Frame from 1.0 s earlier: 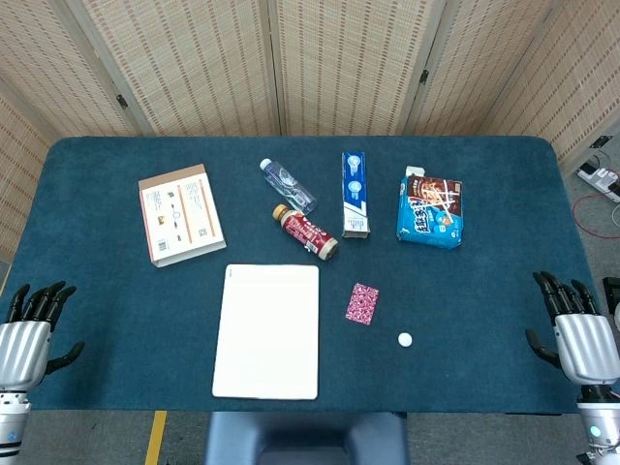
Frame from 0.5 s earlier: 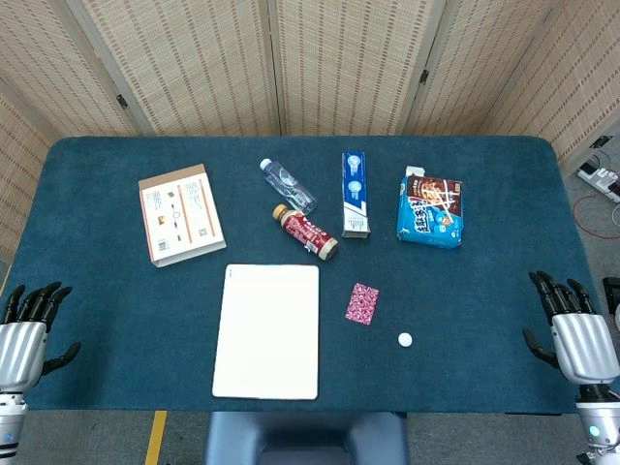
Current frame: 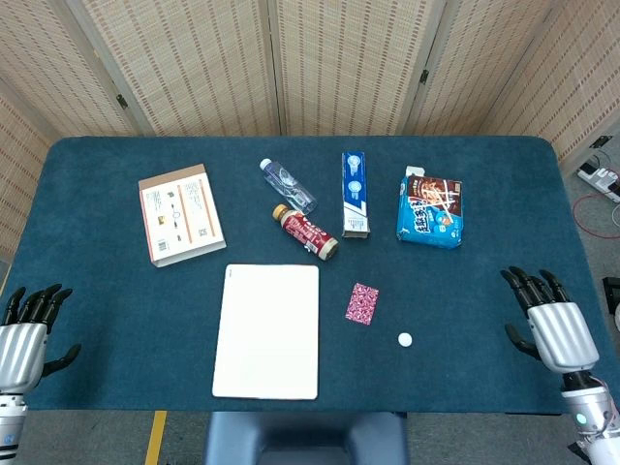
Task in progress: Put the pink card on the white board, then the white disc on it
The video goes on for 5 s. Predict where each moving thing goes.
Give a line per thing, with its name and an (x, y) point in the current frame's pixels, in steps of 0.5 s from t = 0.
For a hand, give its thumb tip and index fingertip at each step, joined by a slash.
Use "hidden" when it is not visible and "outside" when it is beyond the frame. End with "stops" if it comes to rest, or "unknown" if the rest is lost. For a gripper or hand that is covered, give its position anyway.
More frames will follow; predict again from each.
pink patterned card: (362, 304) (362, 304) (362, 304) (362, 304) (362, 304) (362, 304) (362, 304) (356, 303) (320, 312) (297, 318) (294, 316)
left robot hand: (79, 346)/(72, 290) (76, 348)/(68, 292) (75, 350)/(66, 294) (74, 351)/(64, 296) (72, 353)/(62, 298) stops
right robot hand: (506, 325)/(501, 271) (433, 316)/(412, 278) (384, 308)/(361, 286) (365, 306)/(347, 291) (360, 306)/(345, 293) (359, 304)/(346, 293) (358, 304)/(347, 294) (353, 303)/(342, 293) (317, 311)/(303, 302) (302, 317)/(282, 305) (332, 322)/(309, 303)

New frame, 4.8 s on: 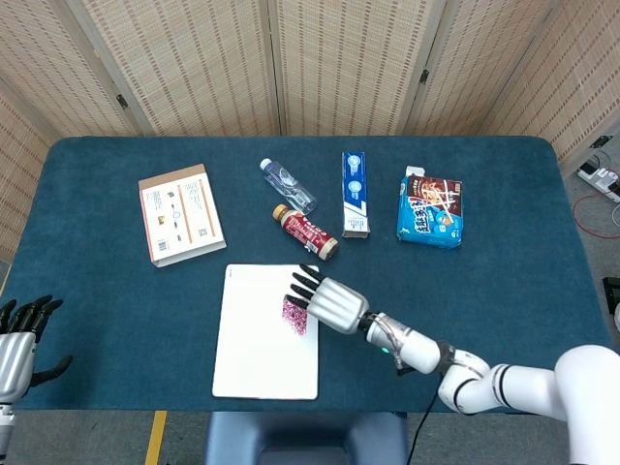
small white disc: hidden hidden (405, 339) (405, 339) (406, 340) (387, 330) (363, 317) hidden hidden hidden (294, 314)
right robot hand: (310, 317)/(286, 297) (364, 331)/(344, 312) (408, 342)/(392, 325) (407, 342)/(392, 327) (407, 342)/(391, 327) (387, 332)/(372, 317) (346, 316)/(331, 302) (301, 310)/(286, 299) (291, 312)/(271, 300) (293, 314)/(265, 296) (396, 292)/(371, 254)

